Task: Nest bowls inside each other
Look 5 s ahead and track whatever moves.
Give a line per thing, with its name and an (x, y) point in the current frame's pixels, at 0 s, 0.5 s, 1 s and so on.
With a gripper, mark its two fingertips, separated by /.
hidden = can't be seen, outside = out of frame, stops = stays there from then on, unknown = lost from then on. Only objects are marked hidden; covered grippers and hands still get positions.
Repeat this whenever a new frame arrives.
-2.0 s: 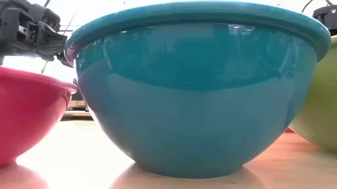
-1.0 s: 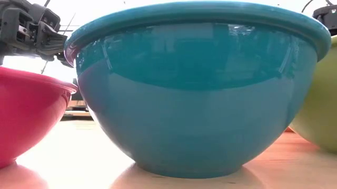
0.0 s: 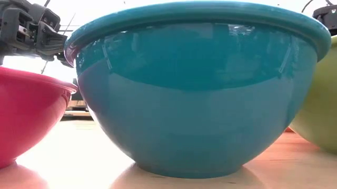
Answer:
robot's left gripper: (90, 49)/(82, 44) (91, 34)/(83, 25) (89, 17)/(80, 5) (93, 11)/(89, 1) (103, 1)/outside outside (124, 18)/(127, 8) (124, 27)/(128, 17) stops
robot's right gripper: (250, 49)/(250, 56) (250, 49)/(250, 56) (253, 30)/(252, 38) (245, 13)/(243, 20) (223, 12)/(225, 17) (226, 11)/(228, 17) (282, 36)/(287, 40) (306, 74)/(313, 77) (313, 91)/(317, 92) (315, 96)/(316, 96) (282, 80)/(283, 80)

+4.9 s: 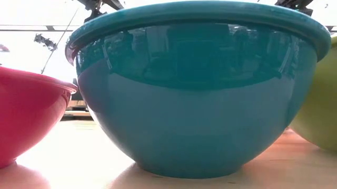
robot's left gripper: (124, 26)/(129, 16) (124, 26)/(129, 16) (124, 26)/(129, 16) (127, 21)/(131, 10) (127, 21)/(131, 11) (127, 21)/(131, 11) (127, 21)/(131, 11) (128, 20)/(131, 10) (132, 18)/(135, 7) (137, 23)/(140, 9) (128, 22)/(130, 8)
robot's right gripper: (288, 84)/(289, 84) (266, 74)/(267, 75) (240, 58)/(240, 59) (262, 64)/(263, 65) (285, 74)/(287, 75) (282, 86)/(285, 86) (280, 85)/(292, 88) (259, 59)/(267, 65) (256, 31)/(255, 42) (302, 47)/(285, 64) (331, 97)/(303, 103)

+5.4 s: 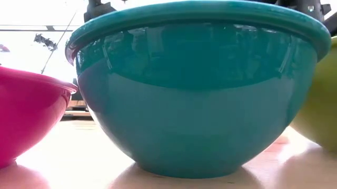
robot's left gripper: (125, 17)/outside (125, 17)/(126, 0) (139, 6)/outside (139, 15)/(142, 1) (138, 13)/outside (139, 12)/outside (139, 12)/outside (138, 10)/outside (136, 10)/outside (109, 4)/outside outside
robot's right gripper: (324, 116)/(317, 116) (277, 76)/(277, 77) (254, 69)/(255, 69) (262, 82)/(263, 82) (264, 88)/(269, 88) (268, 88)/(278, 87) (275, 86)/(285, 85) (283, 83)/(294, 81) (251, 65)/(259, 70) (221, 30)/(226, 48) (200, 35)/(201, 57)

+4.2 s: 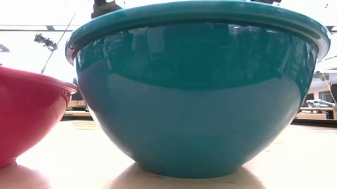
teal bowl: (196, 87) (199, 86) (203, 86) (208, 85) (218, 78) (229, 71) hidden hidden hidden hidden hidden
robot's left gripper: (129, 12)/outside (90, 4)/outside outside outside outside (119, 6)/outside (139, 8)/outside (140, 12)/outside (140, 12)/outside (125, 21)/(125, 3) (69, 60)/(64, 40)
robot's right gripper: (236, 55)/(241, 63) (216, 16)/(220, 40) (200, 70)/(198, 84) (208, 108)/(207, 109) (215, 83)/(215, 83) (233, 63)/(233, 64) (257, 73)/(258, 74) (265, 96)/(266, 96) (262, 99)/(271, 100) (243, 72)/(255, 76) (223, 43)/(231, 52)

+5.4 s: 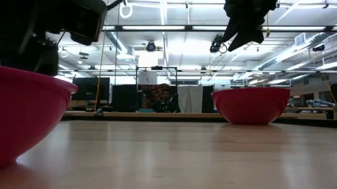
small pink bowl: (21, 113) (25, 83) (45, 81) (66, 78) (90, 79) (130, 92) (170, 106) (186, 113) (186, 116) stops
robot's left gripper: (20, 88)/(11, 59) outside (4, 107)/(4, 87) (3, 119)/(4, 105) (107, 103)/(107, 103) (169, 89)/(170, 89) (168, 106)/(168, 106) (168, 110)/(168, 109) (163, 112)/(171, 109) (157, 109)/(169, 104) (141, 103)/(150, 100)
robot's right gripper: (225, 38)/(231, 47) (225, 36)/(229, 46) (223, 35)/(228, 45) (223, 35)/(227, 45) (227, 27)/(228, 40) (216, 58)/(223, 63) (209, 90)/(218, 96) (202, 98)/(212, 104) (201, 99)/(210, 105) (194, 94)/(203, 101) (194, 99)/(202, 104)

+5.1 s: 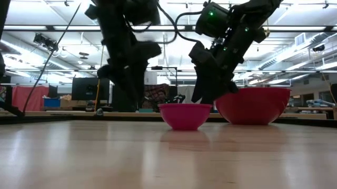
small pink bowl: (185, 116) (185, 116) (195, 117) (213, 78) hidden hidden hidden hidden hidden hidden hidden
robot's left gripper: (135, 99)/(143, 97) (120, 67)/(126, 62) (122, 34)/(127, 24) (129, 25)/(133, 15) (130, 21)/(133, 12) (119, 23)/(122, 15) (108, 29)/(109, 21) (101, 35)/(102, 26) (93, 40)/(93, 32) (91, 51)/(90, 44) (91, 54)/(91, 47)
robot's right gripper: (194, 99)/(202, 104) (194, 112)/(202, 116) (199, 117)/(200, 117) (216, 72)/(217, 72) (243, 92)/(244, 92) (247, 97)/(252, 98) (247, 88)/(257, 90) (231, 68)/(239, 73) (237, 50)/(243, 59) (248, 60)/(252, 69) (250, 68)/(252, 78)

